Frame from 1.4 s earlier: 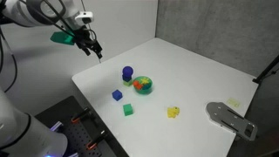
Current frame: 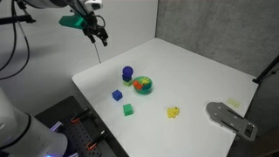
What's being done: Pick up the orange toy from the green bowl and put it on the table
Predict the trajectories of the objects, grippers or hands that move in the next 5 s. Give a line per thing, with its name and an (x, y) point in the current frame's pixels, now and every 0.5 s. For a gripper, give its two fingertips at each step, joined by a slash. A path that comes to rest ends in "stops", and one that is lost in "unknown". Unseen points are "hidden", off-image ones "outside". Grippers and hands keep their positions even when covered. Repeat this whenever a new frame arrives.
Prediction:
gripper: (106, 46)/(95, 43) (114, 40)/(103, 37) (126, 49)/(117, 44) (137, 62)/(130, 55) (141, 74)/(136, 67) (139, 82)/(135, 75) (139, 83)/(134, 76) (142, 86)/(138, 79) (141, 88)/(138, 80) (139, 89)/(136, 81) (138, 88)/(138, 84)

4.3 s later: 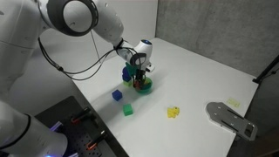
orange toy: (138, 85) (138, 85) (138, 82) (141, 77) (149, 77) (157, 90) (157, 101) (155, 107) stops
gripper: (139, 88)/(136, 80) (138, 89)/(137, 84) (138, 86)/(137, 83) (140, 75)/(140, 73) (150, 78)/(149, 76) (157, 93)/(157, 91) (156, 105)/(156, 103) (156, 105)/(156, 98) (158, 93)/(156, 83) (153, 77)/(149, 69) (147, 66)/(141, 58)

